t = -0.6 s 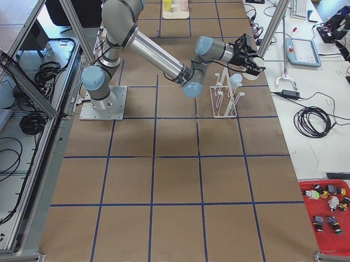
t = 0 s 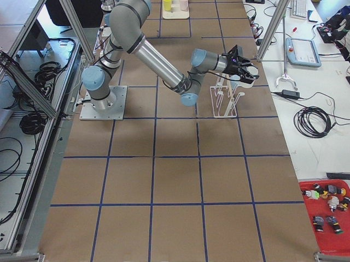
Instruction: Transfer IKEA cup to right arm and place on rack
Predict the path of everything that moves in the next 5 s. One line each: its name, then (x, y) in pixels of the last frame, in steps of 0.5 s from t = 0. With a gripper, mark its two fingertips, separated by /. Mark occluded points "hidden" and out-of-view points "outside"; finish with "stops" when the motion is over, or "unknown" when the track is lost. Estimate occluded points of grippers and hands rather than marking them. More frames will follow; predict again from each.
white cup: (248, 77) (248, 81) (247, 85) (246, 88) (243, 91) (242, 94) (240, 97) stops
robot's right gripper: (259, 70)/(261, 78) (257, 77)/(258, 85) (257, 80)/(258, 88) (256, 82)/(257, 89) (253, 84)/(254, 91) (251, 83)/(252, 93) (250, 80)/(251, 93) (252, 72)/(254, 85) (248, 58)/(250, 71) (233, 45)/(236, 58) (211, 38)/(213, 50)

